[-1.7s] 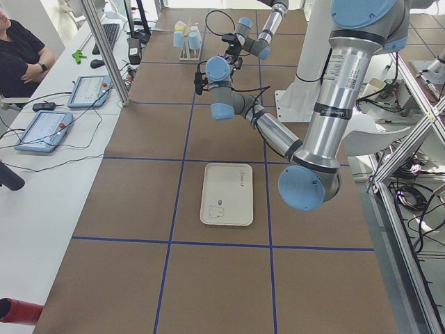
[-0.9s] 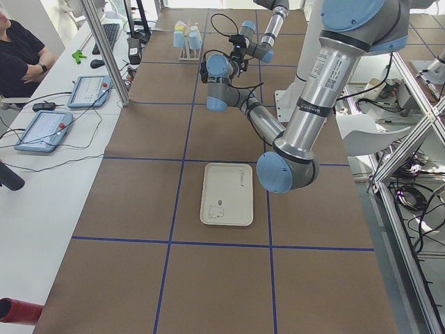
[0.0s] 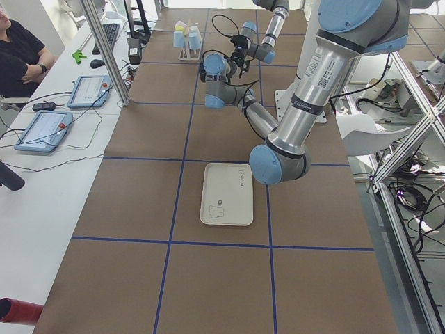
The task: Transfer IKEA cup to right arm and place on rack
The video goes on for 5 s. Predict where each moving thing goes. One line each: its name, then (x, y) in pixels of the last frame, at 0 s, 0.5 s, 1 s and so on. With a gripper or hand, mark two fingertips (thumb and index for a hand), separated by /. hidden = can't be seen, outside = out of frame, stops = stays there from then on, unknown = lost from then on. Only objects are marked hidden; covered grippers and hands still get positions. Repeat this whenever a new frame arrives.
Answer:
grey IKEA cup: (231, 68) (232, 68) (233, 68) (233, 68) (230, 67) (219, 65) (209, 57) (202, 37) (194, 16) (194, 9) (194, 5)
robot's left gripper: (230, 77)/(230, 76) (231, 77)/(231, 77) (232, 78)/(232, 78) (232, 78)/(232, 78) (230, 84)/(230, 70) (219, 95)/(218, 77) (205, 116)/(207, 98) (192, 147)/(199, 129) (190, 166)/(199, 148) stops
robot's right gripper: (240, 77)/(224, 74) (240, 77)/(225, 74) (239, 78)/(226, 75) (238, 78)/(227, 76) (236, 78)/(225, 75) (224, 76)/(214, 72) (215, 65)/(205, 60) (206, 49)/(197, 43) (197, 17)/(189, 13) outside/(187, 0) outside/(188, 2)

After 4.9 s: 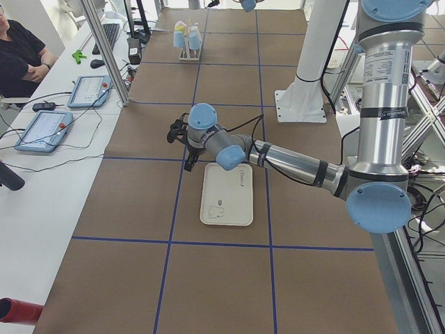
grey IKEA cup: (194, 3) (194, 8) (195, 13) (195, 18) (196, 20) (196, 22) (196, 24) stops
robot's right gripper: outside (194, 5)/(188, 8) (196, 9)/(190, 12) (196, 10)/(190, 14) (196, 12)/(191, 16) (196, 14)/(191, 18) (196, 16)/(190, 20) (195, 16)/(189, 20) (196, 15)/(189, 20) (194, 14)/(186, 18) (194, 13)/(183, 9)

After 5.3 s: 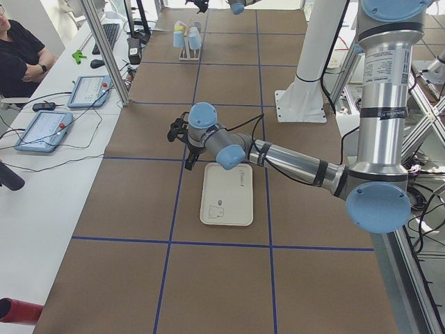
human hand on the right: (27, 66)/(22, 79) (27, 66)/(22, 79) (27, 65)/(22, 79) (27, 66)/(23, 79) (28, 66)/(23, 79) (28, 66)/(23, 79) (31, 63)/(27, 75) (34, 59)/(32, 71) (32, 60)/(33, 71) (33, 61)/(34, 72) (35, 63)/(36, 73)
robot's left gripper: (191, 166)/(201, 148) (188, 168)/(198, 149) (178, 184)/(189, 166) (178, 222)/(190, 201) (194, 245)/(203, 221) (193, 237)/(204, 214) (192, 236)/(202, 212) (198, 250)/(206, 225) (191, 243)/(199, 219) (182, 233)/(192, 210) (181, 231)/(191, 208)
robot's right gripper: (197, 13)/(186, 5) (208, 12)/(199, 3) (222, 11)/(220, 4) (232, 8)/(232, 2) stops

